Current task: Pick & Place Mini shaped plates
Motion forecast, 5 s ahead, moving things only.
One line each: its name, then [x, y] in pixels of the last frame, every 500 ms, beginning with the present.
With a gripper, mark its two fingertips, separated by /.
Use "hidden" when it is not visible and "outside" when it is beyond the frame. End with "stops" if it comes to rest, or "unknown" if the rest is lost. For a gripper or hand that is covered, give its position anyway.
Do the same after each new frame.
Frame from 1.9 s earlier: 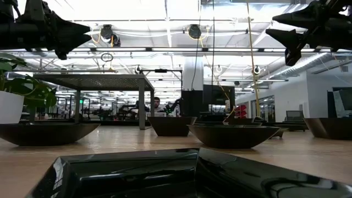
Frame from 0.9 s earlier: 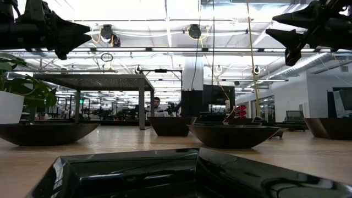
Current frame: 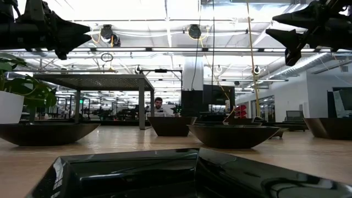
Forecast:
robot's left gripper: [92, 36]/[90, 28] [92, 36]/[90, 28] [92, 36]/[90, 28] [92, 36]/[90, 28] [92, 34]/[89, 25] [89, 22]/[86, 12] [83, 9]/outside outside [105, 24]/[105, 14] [111, 55]/[111, 50] [93, 105]/[96, 105]

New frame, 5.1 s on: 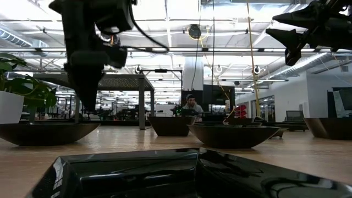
shallow black square plate: [61, 130] [61, 130] [67, 123] [94, 86] [122, 50] [116, 47] [89, 65] [72, 72] hidden hidden hidden
robot's left gripper: [88, 113]/[91, 114] [79, 127]/[82, 132] [78, 132]/[80, 136] [75, 125]/[75, 125] [131, 48]/[131, 48] [134, 45]/[134, 45] [93, 66]/[93, 66] [80, 76]/[81, 76] [84, 76]/[86, 77] [101, 68]/[106, 68] [135, 53]/[137, 51]

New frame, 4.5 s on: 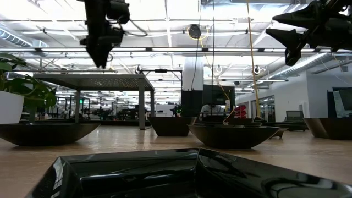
deep black square dish: [172, 127] [172, 127] [172, 127] [172, 127] [172, 127] [188, 90] [179, 21] [142, 44] [113, 62] [103, 69] [102, 73]
robot's left gripper: [101, 68]/[106, 68] [135, 53]/[137, 51] [171, 48]/[172, 43] [172, 109]/[169, 116] [174, 128]/[172, 132] [189, 87]/[189, 87] [182, 22]/[182, 22] [141, 47]/[141, 47] [109, 64]/[109, 64] [100, 72]/[100, 72] [104, 75]/[104, 76]

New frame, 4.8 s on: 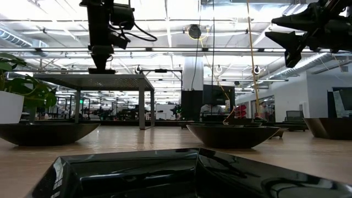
robot's left gripper: [103, 75]/[103, 76] [109, 67]/[109, 68] [138, 41]/[140, 39] [157, 5]/outside outside outside outside outside [106, 40]/[105, 27] [32, 119]/[7, 115] [43, 147]/[24, 153]
robot's right gripper: [275, 29]/[269, 39] [275, 29]/[269, 39] [275, 29]/[269, 39] [275, 29]/[269, 39] [275, 29]/[269, 39] [277, 15]/[271, 27] [280, 4]/[273, 16] [267, 7]/[264, 18] [248, 25]/[248, 33] [244, 37]/[245, 44] [244, 37]/[245, 44]

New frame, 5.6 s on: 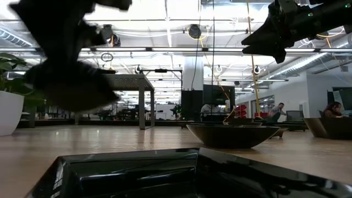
black oval plate: [72, 86] [121, 43] [130, 54] [130, 67] [127, 69] [125, 72] [123, 72] [122, 72] stops
robot's left gripper: [68, 79]/[68, 79] [138, 31]/[138, 31] [137, 54]/[138, 54] [139, 66]/[139, 66] [138, 71]/[138, 71] [132, 73]/[132, 73] [128, 74]/[130, 75] [130, 66]/[135, 68] [143, 43]/[147, 42] [149, 16]/[151, 3] outside

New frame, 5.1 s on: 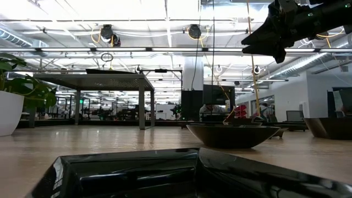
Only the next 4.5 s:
black oval plate: hidden hidden hidden hidden hidden [149, 23] [145, 44] [123, 61] [123, 71] [126, 74]
robot's left gripper: outside outside outside outside [41, 102]/[41, 102] [152, 27]/[152, 27] [143, 44]/[144, 43] [125, 58]/[125, 57] [126, 64]/[127, 64] [131, 61]/[131, 61]

